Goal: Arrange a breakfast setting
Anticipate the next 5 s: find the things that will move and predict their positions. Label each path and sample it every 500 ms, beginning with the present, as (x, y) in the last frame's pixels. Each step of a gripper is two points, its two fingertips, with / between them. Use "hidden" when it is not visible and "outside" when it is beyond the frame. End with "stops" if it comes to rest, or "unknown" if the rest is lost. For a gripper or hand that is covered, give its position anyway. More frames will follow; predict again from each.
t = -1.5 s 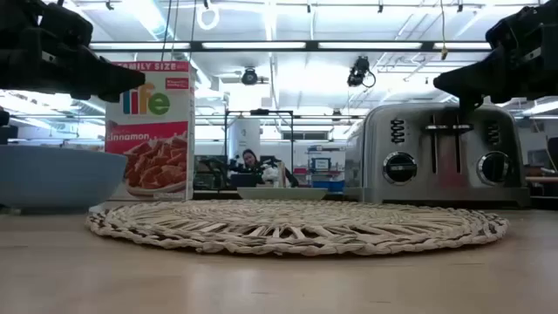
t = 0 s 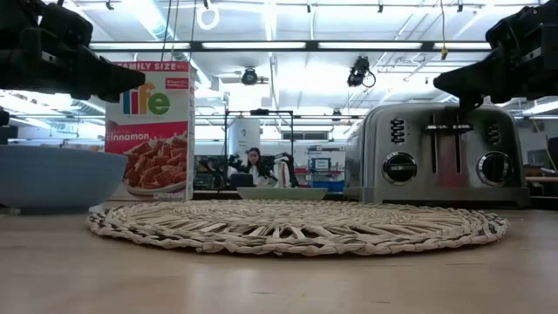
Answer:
green plate: (282, 194) (282, 194) (282, 194) (282, 194) (282, 194) (282, 194) (282, 194) (282, 194) (282, 194) (282, 194) (277, 160)
robot's left gripper: (148, 80)/(145, 78) (148, 80)/(145, 78) (148, 80)/(145, 78) (148, 80)/(145, 78) (148, 80)/(145, 78) (148, 80)/(145, 78) (148, 80)/(145, 78) (148, 80)/(145, 78) (149, 76)/(146, 75) (137, 7)/(134, 2) (135, 2)/outside
robot's right gripper: (433, 83)/(429, 86) (433, 83)/(429, 86) (432, 82)/(429, 85) (430, 76)/(427, 81) (430, 40)/(428, 46) (388, 8)/(386, 15) (300, 46)/(304, 55) (270, 143)/(277, 143) (269, 196)/(272, 192) (270, 196)/(272, 196) (264, 146)/(264, 146)

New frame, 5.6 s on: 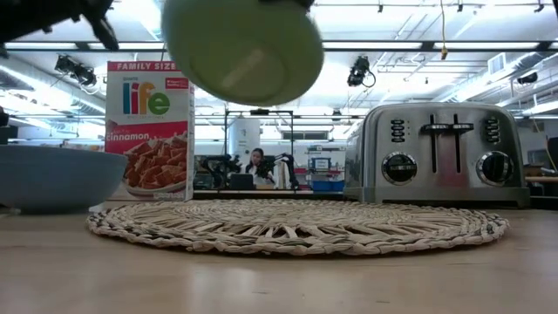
green plate: (242, 45) (211, 104) (180, 163) (183, 188) (185, 198) stops
blue bowl: (52, 179) (52, 179) (52, 179) (52, 179) (52, 179) (52, 179) (52, 179) (52, 179) (69, 162) (151, 78) (302, 66)
robot's left gripper: outside outside outside outside outside (95, 86)/(97, 83) (82, 135)/(94, 130) (78, 167)/(90, 168) (72, 173)/(73, 174) (152, 65)/(152, 64) (285, 69)/(284, 69)
robot's right gripper: (261, 2)/(261, 3) outside (281, 152)/(280, 152) (291, 168)/(277, 166) outside/(278, 5) outside outside/(291, 1) outside/(293, 1) outside outside outside

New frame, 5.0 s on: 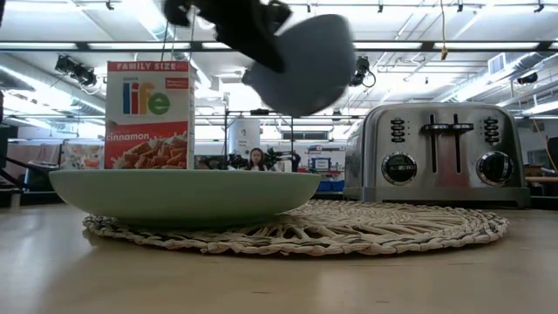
blue bowl: (302, 66) (324, 119) (320, 154) (316, 162) (316, 172) stops
robot's left gripper: (285, 69)/(284, 69) (297, 139)/(296, 139) (298, 158)/(296, 159) (289, 163)/(286, 164) (280, 147)/(273, 149) (255, 17)/(251, 6) outside outside outside outside outside
robot's right gripper: outside outside outside outside/(385, 11) outside/(384, 3) outside/(376, 1) outside/(488, 9) outside outside outside outside

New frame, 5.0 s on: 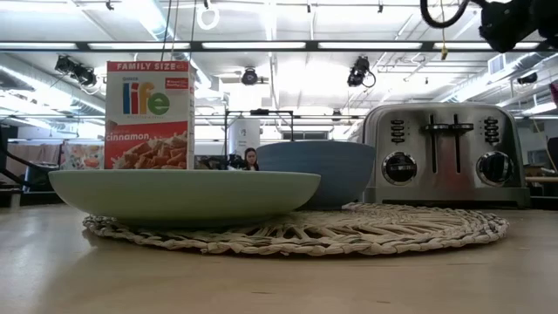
pink translucent cup: (556, 109) (534, 93) (474, 102) (450, 128) (449, 135) (448, 142) (448, 147) (450, 148) (449, 148) (443, 149) (440, 149)
robot's left gripper: outside outside outside outside outside outside outside outside outside outside (194, 16)/(197, 4)
robot's right gripper: outside (549, 45)/(549, 45) (496, 56)/(495, 57) (490, 102)/(489, 102) (471, 112)/(470, 112) (475, 112)/(471, 112) (469, 111)/(457, 111) (474, 110)/(457, 111) (465, 110)/(450, 112) (450, 110)/(436, 111) (453, 109)/(439, 111)

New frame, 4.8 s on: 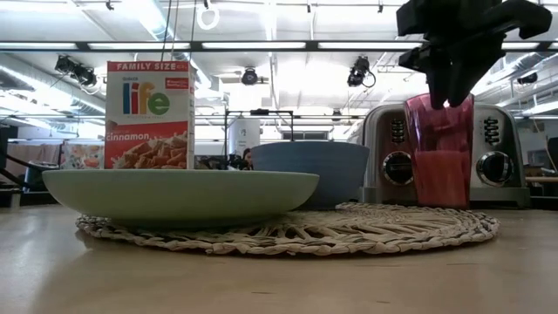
green plate: (180, 198) (180, 198) (180, 198) (181, 198) (184, 199) (187, 200) (172, 201) (157, 201) (142, 202) (128, 203) (115, 204)
blue bowl: (310, 174) (310, 174) (310, 174) (311, 174) (316, 173) (312, 173) (314, 172) (317, 171) (324, 170) (329, 169) (325, 168)
round woven placemat: (288, 225) (288, 225) (288, 225) (291, 227) (305, 235) (305, 241) (302, 247) (299, 253) (303, 258) (307, 261) (306, 264)
robot's left gripper: outside (206, 81)/(211, 77) (203, 174)/(210, 172) (199, 203)/(205, 201) (186, 219)/(191, 219) (166, 226)/(167, 226) (167, 223)/(165, 224) (175, 200)/(172, 199) (179, 187)/(179, 188) (153, 213)/(151, 215) (170, 164)/(169, 162)
robot's right gripper: (453, 109)/(439, 111) (452, 88)/(436, 92) outside/(462, 12) outside outside outside (498, 116)/(476, 118) outside/(548, 238) outside/(527, 174) outside/(555, 239) (518, 26)/(487, 56)

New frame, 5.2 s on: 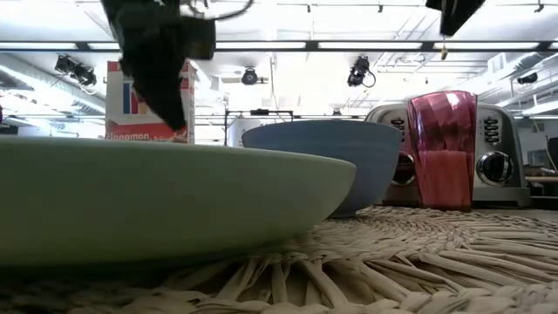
pink translucent cup: (443, 149) (424, 140) (405, 131) (386, 121) (374, 150) stops
robot's left gripper: (182, 128)/(184, 124) (234, 61)/(236, 50) (237, 46)/(240, 34) (234, 30)/(237, 18) (229, 24)/(232, 12) (223, 14)/(226, 1) outside outside outside outside outside
robot's right gripper: (461, 25)/(449, 40) (455, 94)/(446, 99) (447, 116)/(446, 116) (397, 89)/(396, 89) (389, 122)/(388, 122) (380, 109)/(375, 109) (363, 41)/(357, 49) (361, 8)/(356, 21) outside/(346, 7) outside/(351, 3) outside/(348, 8)

